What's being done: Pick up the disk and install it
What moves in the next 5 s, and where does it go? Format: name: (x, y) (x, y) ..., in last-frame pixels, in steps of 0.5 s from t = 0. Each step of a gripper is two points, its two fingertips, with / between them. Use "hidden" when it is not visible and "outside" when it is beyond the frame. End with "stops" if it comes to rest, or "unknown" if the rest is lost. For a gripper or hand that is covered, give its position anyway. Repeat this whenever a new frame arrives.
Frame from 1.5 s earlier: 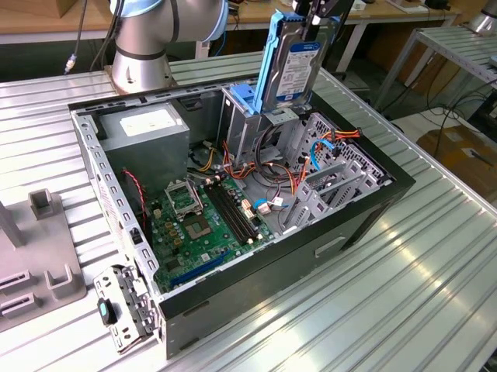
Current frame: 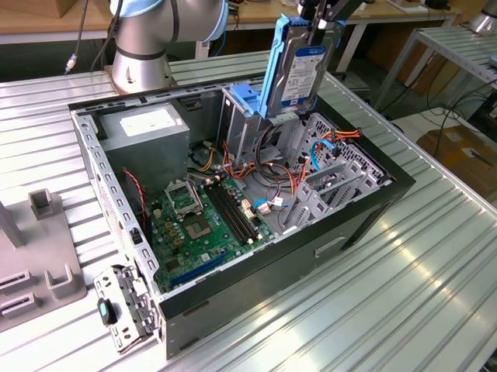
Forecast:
hard disk in blue caddy: (299, 67) (300, 67) (300, 67) (300, 67) (302, 69) (306, 72) (308, 75) (308, 75) (309, 76) (310, 77) (312, 79)
gripper: (305, 35)/(315, 43) (305, 35)/(316, 43) (305, 35)/(316, 43) (305, 35)/(316, 44) (308, 37)/(318, 45) (311, 40)/(322, 48) (314, 43)/(325, 51) (315, 43)/(326, 51) (315, 43)/(326, 51) (316, 44)/(327, 52) (319, 46)/(330, 55)

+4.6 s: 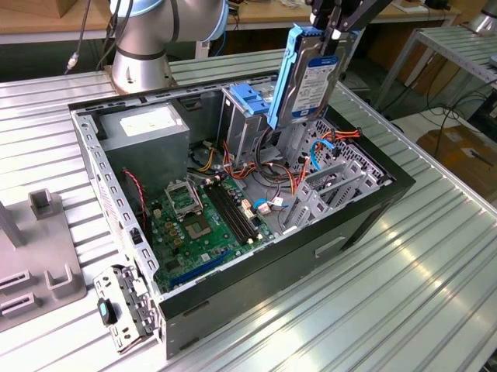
hard disk in blue caddy: (311, 77) (313, 79) (314, 81) (314, 81) (314, 81) (316, 83) (320, 85) (323, 88) (326, 91) stops
gripper: (317, 44)/(328, 53) (319, 46)/(330, 55) (320, 47)/(332, 56) (320, 47)/(332, 56) (320, 47)/(332, 56) (321, 47)/(332, 56) (329, 54)/(340, 63) (332, 57)/(344, 66) (334, 56)/(346, 66) stops

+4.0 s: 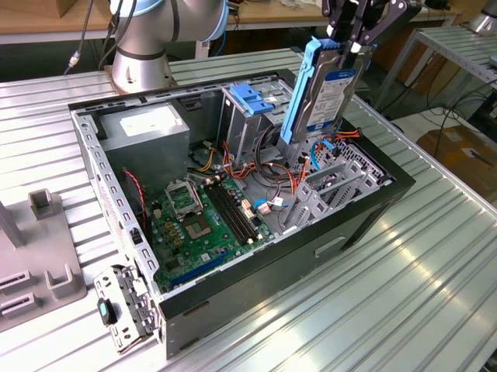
hard disk in blue caddy: (326, 91) (327, 91) (328, 91) (330, 91) (331, 91) (333, 93) (335, 95) (338, 98) (340, 100) (342, 102) (347, 106)
gripper: (334, 56)/(346, 66) (336, 55)/(348, 64) (337, 56)/(350, 65) (338, 56)/(350, 66) (338, 57)/(351, 66) (341, 59)/(353, 68) (342, 60)/(355, 70) (346, 63)/(360, 73) (352, 67)/(365, 77) (352, 67)/(365, 77) (357, 69)/(371, 79)

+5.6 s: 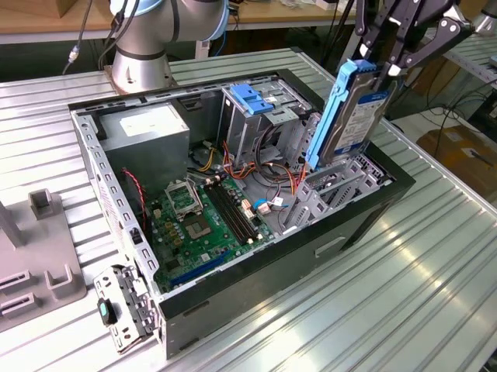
hard disk in blue caddy: (354, 113) (353, 121) (352, 126) (352, 126) (351, 126) (351, 126) (351, 126) (352, 128) (352, 131) stops
gripper: (366, 77)/(380, 87) (366, 87)/(380, 98) (365, 90)/(379, 101) (365, 90)/(379, 101) (364, 90)/(378, 101) (364, 90)/(378, 101) (364, 90)/(378, 101) (365, 93)/(378, 104) (365, 97)/(379, 107) (365, 97)/(378, 108) (362, 100)/(375, 110)

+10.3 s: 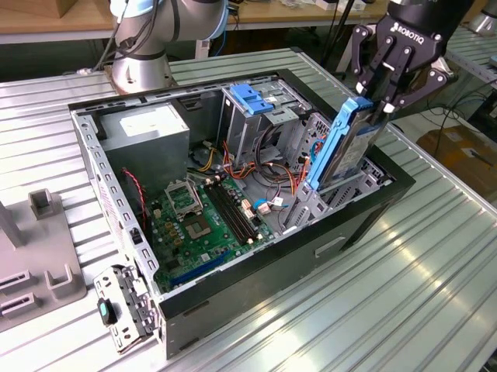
hard disk in blue caddy: (348, 143) (346, 146) (343, 151) (340, 158) (329, 178) (319, 198) stops
gripper: (362, 109)/(376, 119) (360, 113)/(374, 123) (357, 119)/(370, 129) (352, 126)/(365, 137) (351, 129)/(363, 140) (349, 127)/(366, 141) (343, 132)/(360, 146) (338, 138)/(354, 152) (335, 144)/(351, 157) (333, 147)/(349, 161) (333, 148)/(348, 162)

